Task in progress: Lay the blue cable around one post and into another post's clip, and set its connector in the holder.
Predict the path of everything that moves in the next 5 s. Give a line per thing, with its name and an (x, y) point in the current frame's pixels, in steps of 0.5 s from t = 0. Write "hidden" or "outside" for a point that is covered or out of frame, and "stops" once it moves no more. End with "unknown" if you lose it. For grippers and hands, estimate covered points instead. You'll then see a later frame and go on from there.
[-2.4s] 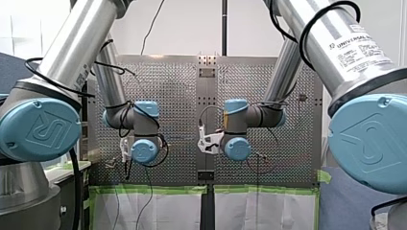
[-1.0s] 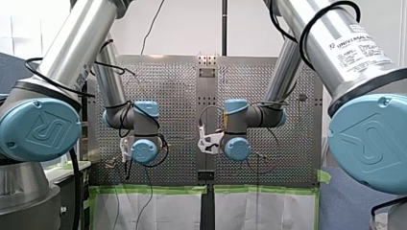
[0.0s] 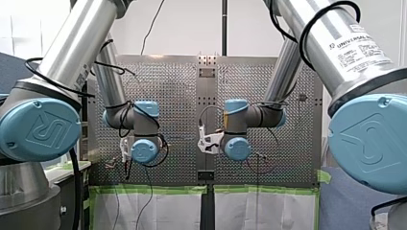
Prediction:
blue cable: (159, 156) (159, 160) (159, 164) (159, 166) (159, 166) (159, 162) (158, 154) (155, 147) (152, 139) (144, 126) (136, 117)
robot's left gripper: (160, 140) (160, 140) (158, 150) (158, 151) (158, 151) (163, 147) (157, 137) (155, 125) (153, 105) (143, 90) (136, 72)
robot's right gripper: (221, 136) (221, 136) (223, 152) (223, 158) (223, 158) (224, 152) (221, 138) (219, 114) (217, 87) (214, 56) (207, 56)

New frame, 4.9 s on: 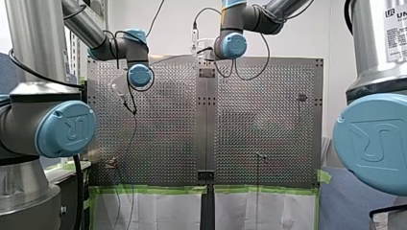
blue cable: (138, 119) (128, 110) (123, 108) (121, 110) (117, 110) (116, 113) (116, 116) (117, 118) (118, 120) stops
robot's left gripper: (138, 76) (122, 55) (120, 46) (119, 51) (112, 50) (109, 55) (112, 63) (113, 70) (114, 76) (116, 84) (117, 85)
robot's right gripper: (209, 53) (203, 58) (195, 60) (190, 57) (183, 61) (180, 59) (180, 57) (179, 62) (183, 67) (186, 72) (190, 83)

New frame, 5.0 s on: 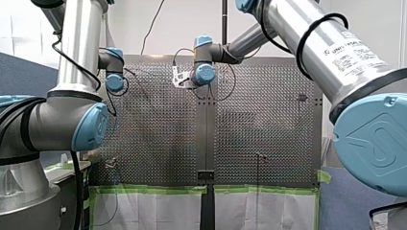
blue cable: (120, 121) (121, 120) (125, 118) (129, 116) (135, 114) (143, 112) (151, 112) (158, 117) (163, 122) (169, 129) (171, 126)
robot's left gripper: (117, 85) (119, 86) (121, 86) (119, 87) (120, 88) (121, 88) (122, 88) (122, 88) (123, 88) (125, 88) (127, 88)
robot's right gripper: (190, 83) (194, 88) (203, 96) (217, 105) (229, 113) (248, 122) (271, 133) (289, 157) (295, 181) (308, 200) (308, 169)

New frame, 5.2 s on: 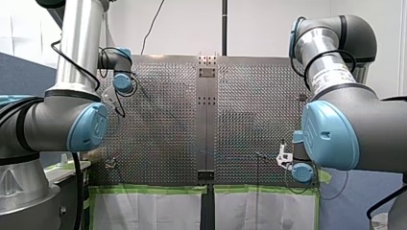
robot's left gripper: (128, 88) (129, 88) (130, 88) (128, 89) (122, 85) (115, 83) (109, 84) (112, 61) (118, 43) (118, 41) (122, 37)
robot's right gripper: (304, 157) (295, 147) (290, 161) (287, 163) stops

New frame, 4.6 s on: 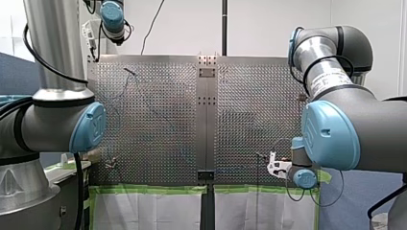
robot's left gripper: (118, 39) (123, 41) (126, 56) (123, 59) (117, 59) (114, 58) (115, 58) (130, 72) (143, 96) (159, 114) (178, 111)

